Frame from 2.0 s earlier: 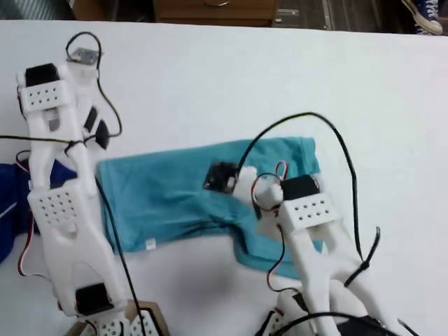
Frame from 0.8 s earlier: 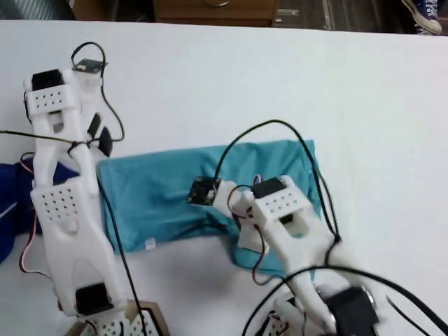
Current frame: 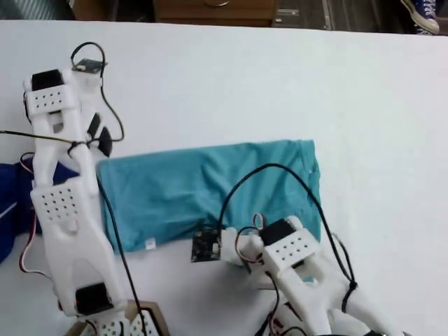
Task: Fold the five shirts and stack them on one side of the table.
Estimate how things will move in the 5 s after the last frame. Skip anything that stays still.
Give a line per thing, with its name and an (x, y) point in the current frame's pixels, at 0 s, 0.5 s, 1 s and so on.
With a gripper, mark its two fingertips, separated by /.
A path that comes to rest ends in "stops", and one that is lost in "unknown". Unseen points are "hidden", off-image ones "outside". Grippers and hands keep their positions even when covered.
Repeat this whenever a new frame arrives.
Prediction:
teal shirt: (220, 203) (220, 203) (220, 202) (220, 203) (218, 201) (213, 198) (208, 194) (207, 192) (206, 190) stops
left gripper: (109, 156)/(102, 155) (109, 156)/(102, 155) (109, 156)/(102, 155) (109, 156)/(102, 155) (109, 156)/(102, 155) (117, 158)/(110, 157) (132, 167)/(124, 165) (138, 179)/(131, 177) (144, 191)/(137, 189) (147, 194)/(140, 192) (147, 194)/(140, 192)
right gripper: (253, 274)/(252, 257) (250, 270)/(250, 260) (253, 262)/(252, 255) (254, 258)/(253, 251) (255, 241)/(254, 235) (255, 216)/(255, 209) (256, 196)/(255, 190) (256, 192)/(255, 186) (256, 187)/(255, 181) (259, 181)/(258, 175) (271, 178)/(273, 169)

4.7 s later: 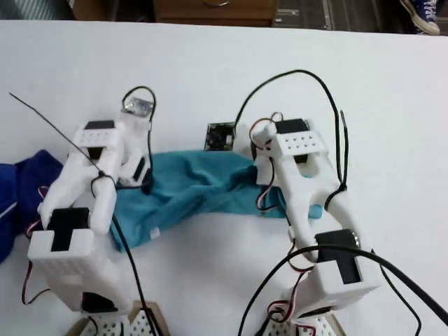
left gripper: (147, 194)/(140, 192) (147, 194)/(140, 192) (147, 194)/(140, 192) (147, 194)/(140, 192) (147, 194)/(140, 192) (147, 194)/(140, 192) (147, 194)/(140, 192) (147, 194)/(140, 192) (147, 194)/(140, 192) (147, 194)/(140, 192) (154, 204)/(147, 201)
right gripper: (260, 178)/(260, 171) (278, 177)/(281, 167) (284, 191)/(287, 176) (276, 216)/(275, 197) (273, 221)/(273, 203) (284, 201)/(290, 187) (285, 201)/(292, 187) (272, 214)/(277, 198) (277, 203)/(284, 190) (288, 184)/(296, 174) (289, 183)/(297, 173)

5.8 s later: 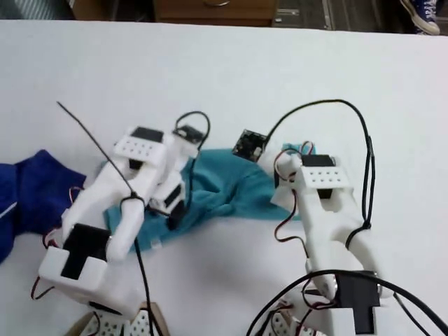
teal shirt: (205, 190) (206, 191) (206, 192) (206, 192) (206, 192) (206, 192) (203, 193) (199, 194) (192, 194) stops
left gripper: (173, 230)/(167, 225) (161, 230)/(156, 225) (154, 219)/(148, 214) (129, 180)/(118, 177) (119, 187)/(98, 186) (127, 197)/(99, 197) (118, 198)/(99, 198) (105, 198)/(99, 197) (101, 199)/(89, 197) (109, 202)/(81, 200) (107, 204)/(86, 202)
right gripper: (280, 203)/(288, 191) (289, 207)/(295, 197) (289, 209)/(295, 199) (288, 191)/(295, 180) (291, 179)/(298, 169) (292, 174)/(299, 164) (295, 173)/(302, 163) (298, 173)/(305, 163) (294, 179)/(301, 169) (286, 183)/(293, 174) (286, 184)/(293, 174)

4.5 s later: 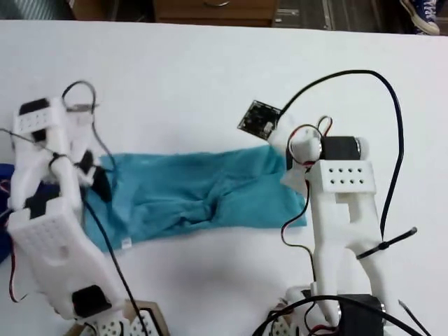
teal shirt: (193, 192) (193, 192) (193, 192) (193, 192) (208, 188) (228, 185) (243, 185) (248, 186) stops
left gripper: (109, 202)/(81, 200) (107, 204)/(86, 202) (105, 206)/(91, 204) (103, 209)/(96, 207) (134, 185)/(127, 181) (198, 174)/(192, 170) (250, 170)/(244, 165) (273, 170)/(268, 163) (276, 168)/(270, 161) (268, 169)/(259, 160) (245, 169)/(234, 160)
right gripper: (286, 183)/(293, 174) (286, 184)/(293, 174) (286, 184)/(293, 174) (286, 184)/(293, 174) (318, 197)/(326, 187) (375, 223)/(382, 211) (385, 235)/(390, 223) (393, 244)/(397, 231) (397, 247)/(400, 234) (394, 249)/(398, 236) (392, 251)/(396, 238)

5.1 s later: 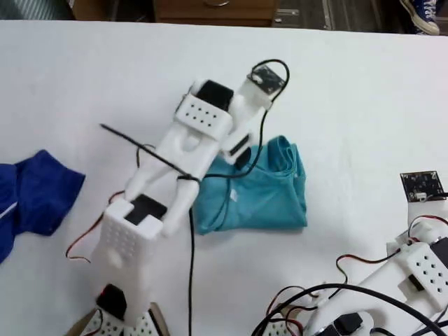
left gripper: (241, 169)/(230, 160) (216, 161)/(206, 155) (178, 153)/(170, 150) (119, 148)/(111, 146) (98, 137)/(91, 136) (96, 128)/(89, 128) (96, 128)/(89, 127) (97, 131)/(90, 130) (101, 121)/(93, 120) (102, 112)/(94, 112) (102, 112)/(94, 111)
right gripper: (392, 251)/(395, 238) (351, 234)/(357, 221) (303, 213)/(311, 201) (256, 198)/(261, 184) (242, 188)/(245, 172) (242, 184)/(243, 166) (239, 187)/(238, 169) (237, 185)/(236, 175) (249, 181)/(249, 174) (265, 189)/(265, 182) (277, 206)/(278, 199)

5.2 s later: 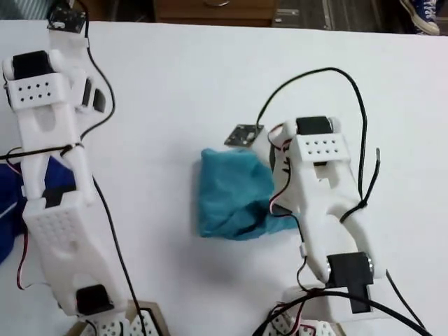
left gripper: (102, 112)/(94, 111) (102, 112)/(94, 111) (102, 112)/(94, 111) (102, 112)/(94, 111) (102, 112)/(94, 111) (102, 112)/(94, 111) (102, 112)/(94, 111) (102, 112)/(94, 111) (103, 114)/(96, 114) (105, 119)/(97, 118) (106, 121)/(98, 121)
right gripper: (281, 213)/(283, 206) (271, 184)/(279, 168) (275, 193)/(280, 173) (283, 178)/(289, 163) (288, 162)/(293, 152) (286, 146)/(291, 139) (282, 138)/(287, 132) (279, 140)/(286, 130) (284, 144)/(292, 130) (288, 159)/(295, 144) (286, 175)/(292, 160)

